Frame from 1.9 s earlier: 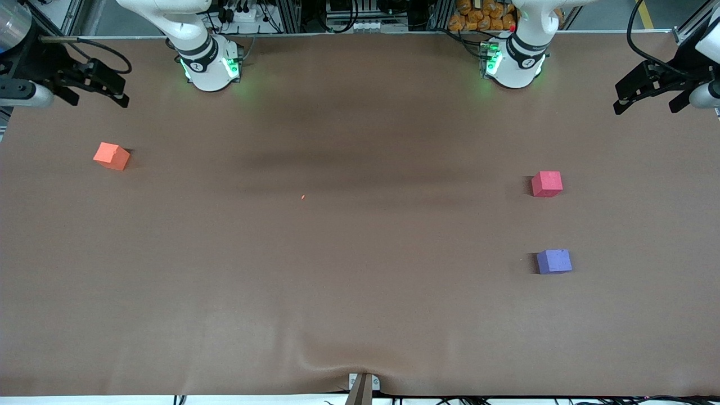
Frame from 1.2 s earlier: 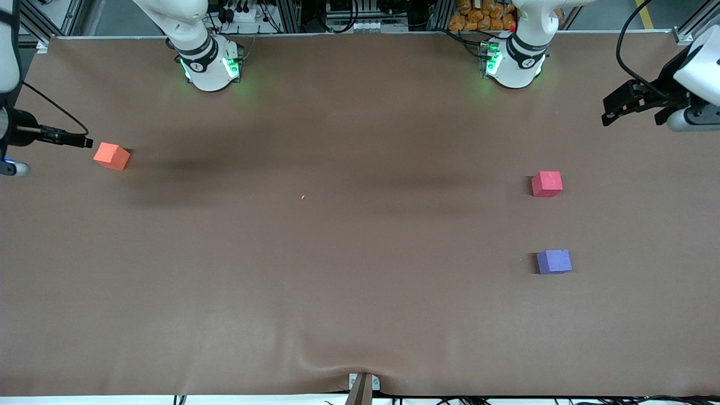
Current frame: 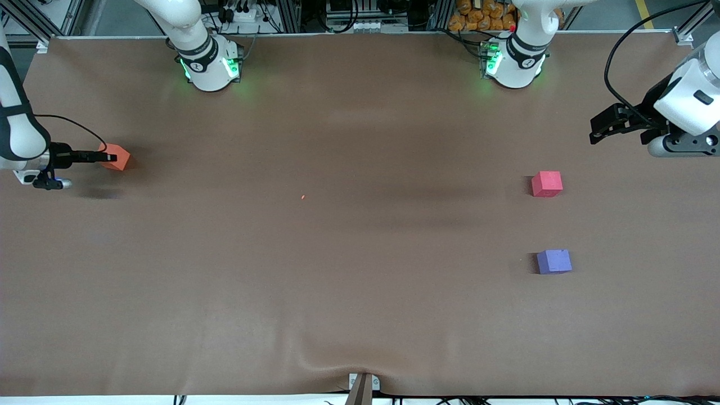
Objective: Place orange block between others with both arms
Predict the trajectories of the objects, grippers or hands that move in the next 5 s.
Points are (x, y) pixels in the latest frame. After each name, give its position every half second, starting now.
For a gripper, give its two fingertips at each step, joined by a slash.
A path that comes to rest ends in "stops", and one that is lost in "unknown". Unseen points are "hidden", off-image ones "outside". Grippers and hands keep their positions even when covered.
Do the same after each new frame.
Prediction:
orange block: (114, 158) (116, 161) (171, 202) (240, 226) (298, 215) (337, 203) (353, 195) (358, 192) stops
robot's left gripper: (593, 140)/(640, 140) (594, 141)/(641, 140) (599, 143)/(646, 142) (603, 144)/(650, 142) (598, 149)/(645, 148) (600, 151)/(647, 149) (603, 151)/(650, 149) (604, 152)/(651, 150) (591, 157)/(638, 157) (513, 153)/(557, 158) (422, 159)/(460, 159)
robot's right gripper: (96, 157)/(115, 157) (106, 161)/(117, 161) (160, 204)/(170, 203) (230, 225)/(240, 229) (295, 214)/(307, 221) (327, 202)/(341, 206) (350, 190)/(365, 189) (349, 189)/(373, 184) (322, 188)/(354, 179) (205, 201)/(245, 199) (82, 171)/(126, 174)

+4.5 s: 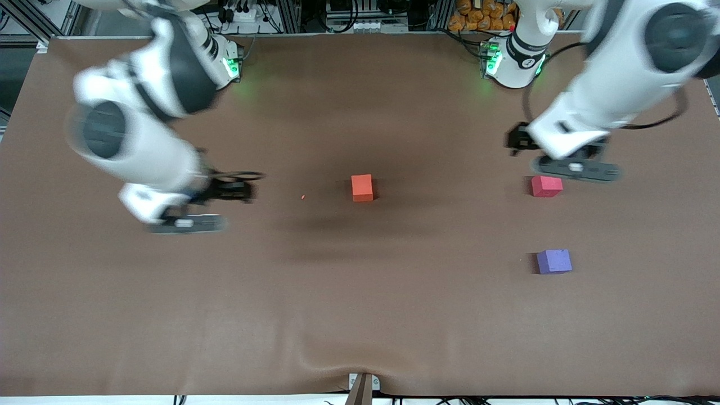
orange block: (362, 188) (362, 188) (362, 188) (362, 188) (363, 189) (363, 190) (403, 207) (442, 224) (486, 223) (530, 222) (566, 222)
robot's left gripper: (513, 153)/(557, 158) (422, 159)/(460, 159) (374, 173)/(407, 168) (350, 184)/(380, 178) (344, 190)/(372, 186) (345, 190)/(373, 186) (362, 196)/(378, 194) (426, 224)/(444, 220) (527, 231)/(547, 228) (571, 223)/(590, 223) (562, 226)/(579, 226)
robot's right gripper: (205, 201)/(245, 199) (82, 171)/(126, 174) (61, 142)/(106, 144) (54, 142)/(99, 143) (59, 150)/(104, 151) stops

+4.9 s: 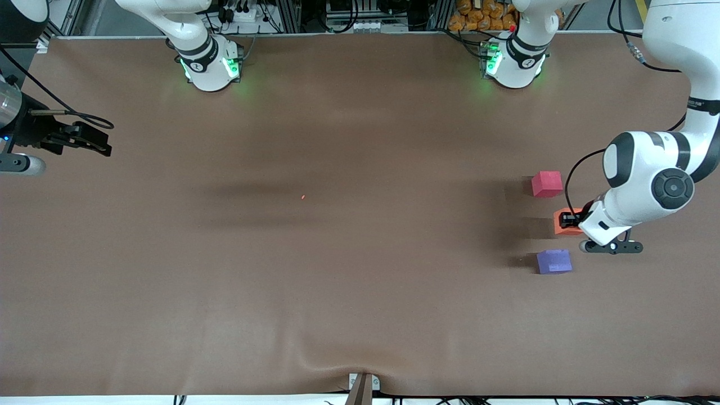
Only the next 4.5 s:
orange block: (567, 222) (560, 224) (552, 226) stops
robot's left gripper: (564, 225)/(581, 226) (555, 227)/(572, 227) (550, 229)/(566, 230) (547, 229)/(563, 229) (543, 228)/(559, 228) (539, 227)/(563, 228) (553, 235)/(586, 236) (599, 215)/(642, 214) (601, 185)/(651, 186) (609, 168)/(660, 169)

